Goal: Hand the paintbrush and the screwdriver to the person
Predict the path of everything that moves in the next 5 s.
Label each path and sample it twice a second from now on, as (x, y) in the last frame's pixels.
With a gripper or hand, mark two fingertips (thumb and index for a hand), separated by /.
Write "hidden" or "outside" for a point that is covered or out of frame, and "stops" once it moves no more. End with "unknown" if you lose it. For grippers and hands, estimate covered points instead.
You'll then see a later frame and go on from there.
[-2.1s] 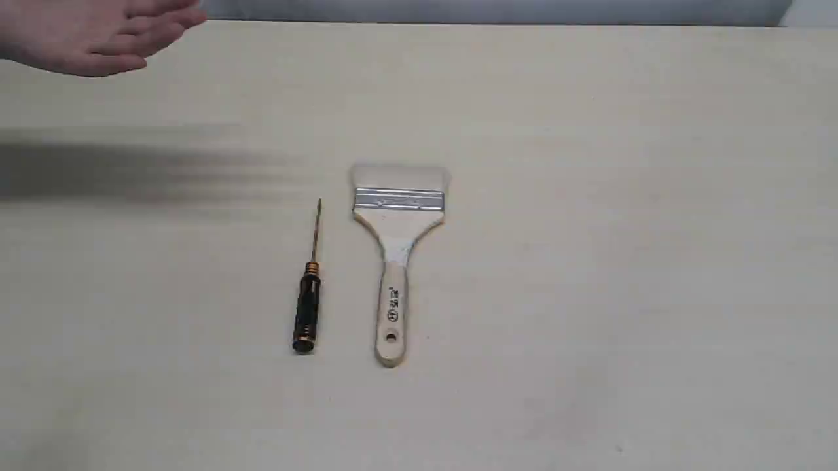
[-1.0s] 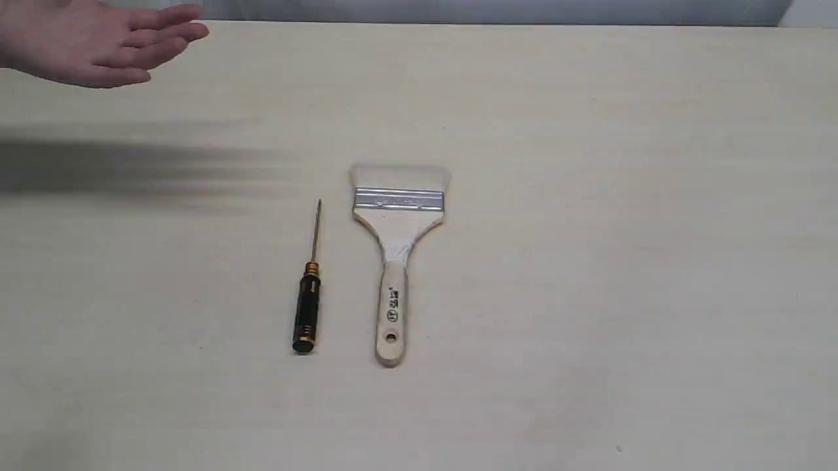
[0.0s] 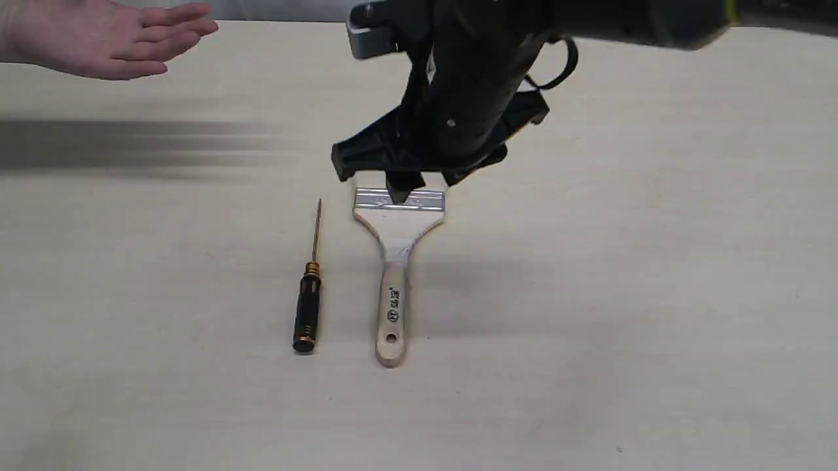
wide paintbrush with wooden handle: (397, 259) (397, 259) (395, 258) (381, 241) (276, 86) (167, 55) (70, 109) (1, 123) hidden hidden hidden
human hand: (131, 0)/(209, 8) (138, 0)/(212, 33) (136, 0)/(207, 48) (136, 8)/(205, 65) (145, 16)/(210, 75) (163, 30)/(229, 90) (132, 70)/(175, 136) (69, 78)/(67, 139) (60, 49)/(79, 102) (51, 19)/(92, 64) (166, 0)/(230, 47)
robot's right gripper: (392, 199)/(446, 182) (373, 257)/(425, 246) (368, 272)/(418, 263) (377, 255)/(402, 250) (261, 103)/(292, 100) (100, 56)/(134, 47) (153, 99)/(167, 92) outside (387, 138)/(401, 127) (331, 196)/(372, 167) (315, 293)/(348, 258)

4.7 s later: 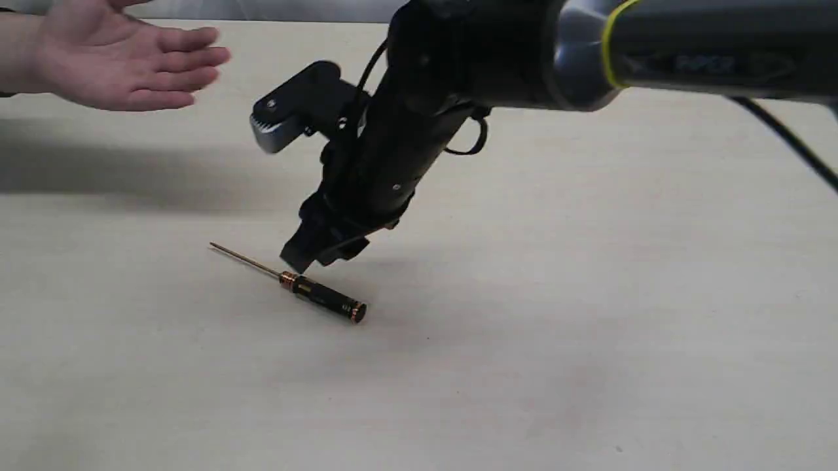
black and gold screwdriver: (295, 284) (304, 275) (246, 244) (139, 94) (95, 50) (96, 107) hidden hidden hidden hidden hidden
human hand: (152, 0)/(219, 34) (175, 0)/(238, 56) (185, 7)/(246, 72) (176, 27)/(243, 91) (169, 55)/(227, 122) (166, 80)/(209, 150) outside outside outside outside outside
robot's right gripper: (318, 254)/(354, 221) (328, 317)/(360, 282) (326, 321)/(341, 306) (139, 78)/(163, 64) (138, 134)/(158, 122) (169, 31)/(175, 27) outside outside outside outside outside

